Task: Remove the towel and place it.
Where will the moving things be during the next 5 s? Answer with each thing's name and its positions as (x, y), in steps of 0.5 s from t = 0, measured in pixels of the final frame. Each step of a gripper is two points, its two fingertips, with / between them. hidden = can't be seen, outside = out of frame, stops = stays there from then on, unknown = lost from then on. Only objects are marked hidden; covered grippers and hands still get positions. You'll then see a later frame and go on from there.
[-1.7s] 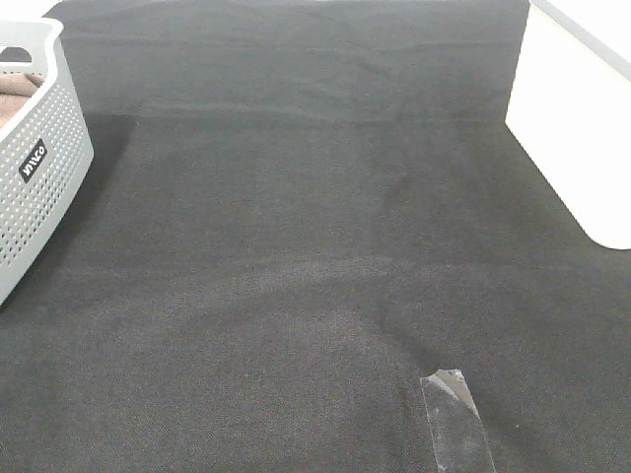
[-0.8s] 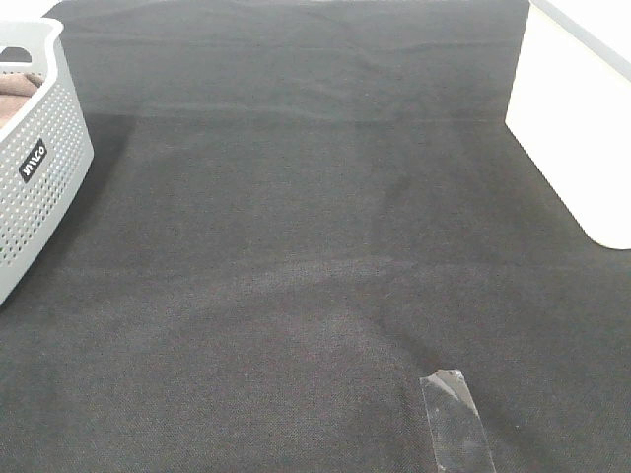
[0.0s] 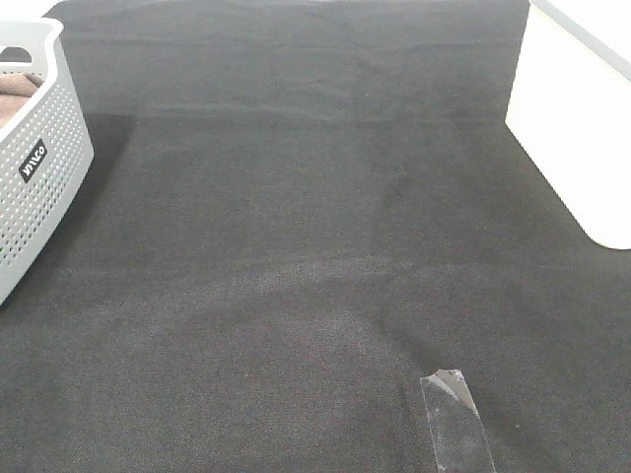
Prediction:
brown towel: (14, 95) (14, 95) (14, 95) (14, 95) (14, 95) (14, 95) (14, 95) (13, 91) (15, 74) (59, 59) (114, 68)

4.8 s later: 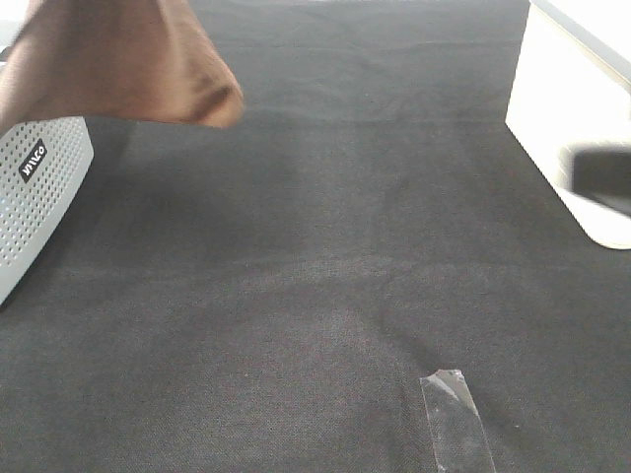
brown towel: (110, 65) (118, 72) (126, 79) (135, 83) (138, 85) (180, 72) (229, 57) (276, 70) (324, 93) (312, 87) (298, 75)
right gripper: (566, 158)/(570, 183) (379, 144)/(392, 170) (192, 130)/(215, 158) (213, 128)/(239, 150) (217, 128)/(226, 143) outside outside outside outside outside outside

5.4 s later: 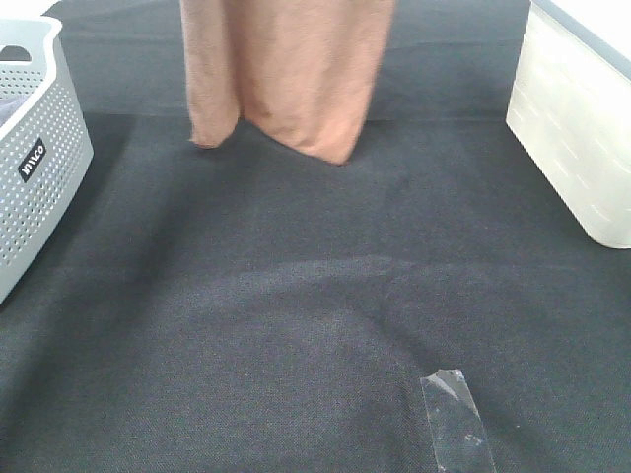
brown towel: (284, 67) (303, 69) (309, 67) (306, 71) (309, 69) (315, 67) (305, 81) (301, 145) (313, 244) (316, 293) (306, 333)
left gripper: outside outside outside outside outside outside outside (34, 128)/(37, 116) outside outside (7, 438)/(10, 430)
right gripper: outside outside outside outside outside outside outside (594, 16)/(597, 30) outside (619, 266)/(623, 276) (589, 363)/(594, 372)

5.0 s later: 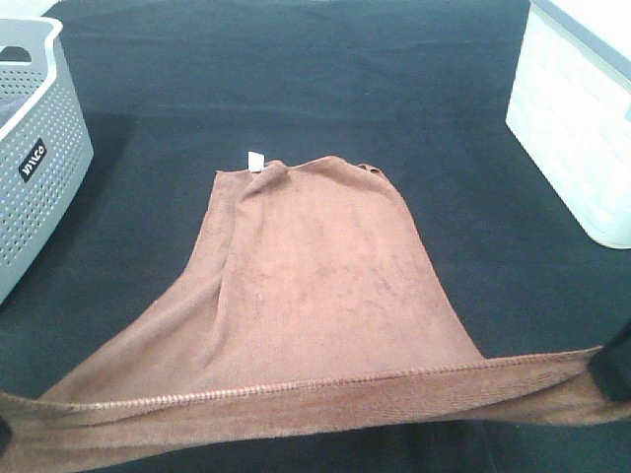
brown towel: (306, 333) (301, 339) (295, 350) stops
left gripper: (7, 438)/(10, 430) outside outside outside outside outside outside outside (79, 193)/(153, 205) (110, 202)/(177, 206) (118, 204)/(178, 198)
right gripper: (589, 363)/(594, 372) outside outside outside outside outside outside (531, 366)/(557, 388) (500, 222)/(545, 236) (466, 190)/(516, 198) (431, 163)/(480, 170)

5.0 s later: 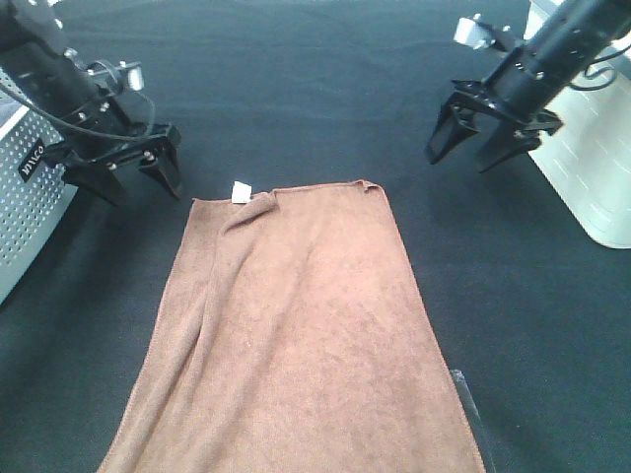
brown towel: (298, 354) (298, 354) (298, 354) (298, 354) (298, 354) (298, 354) (298, 354) (297, 353) (294, 346) (289, 326) (291, 302)
left gripper: (118, 204)/(178, 198) (132, 216)/(189, 210) (139, 223)/(196, 212) (158, 219)/(213, 207) (188, 217)/(239, 206) (199, 216)/(231, 212) (209, 220)/(220, 217) (197, 220)/(203, 218) (185, 203)/(190, 200) (183, 151)/(189, 148) (185, 97)/(191, 93)
right gripper: (431, 163)/(480, 170) (409, 181)/(454, 190) (399, 186)/(444, 195) (378, 185)/(422, 193) (355, 188)/(395, 193) (360, 189)/(388, 191) (367, 193)/(378, 193) (382, 193)/(388, 193) (396, 186)/(402, 186) (398, 153)/(404, 153) (395, 102)/(401, 103)

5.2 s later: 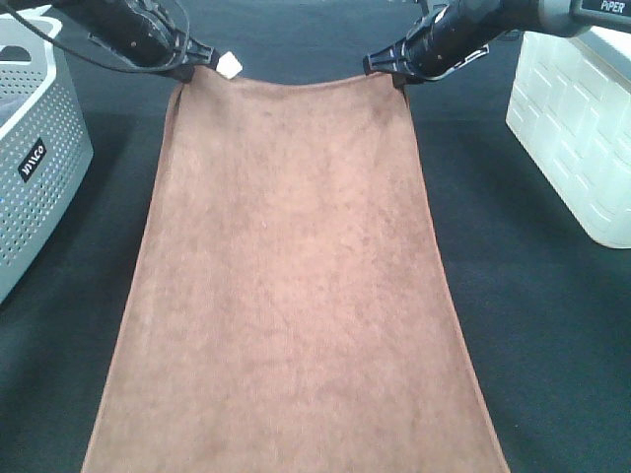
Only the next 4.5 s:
brown towel: (293, 294) (295, 279) (295, 288) (295, 298) (295, 308) (295, 313) stops
left gripper: (186, 80)/(193, 75) (188, 55)/(195, 50) (191, 83)/(199, 78) (195, 109)/(203, 104) (198, 128)/(207, 122) (197, 119)/(210, 115) (179, 51)/(205, 57) (156, 0)/(186, 12) outside outside
right gripper: (395, 83)/(401, 86) (396, 56)/(403, 60) (396, 80)/(403, 83) (394, 101)/(401, 105) (386, 115)/(395, 120) (379, 104)/(396, 110) (387, 50)/(427, 54) (396, 1)/(454, 6) outside outside

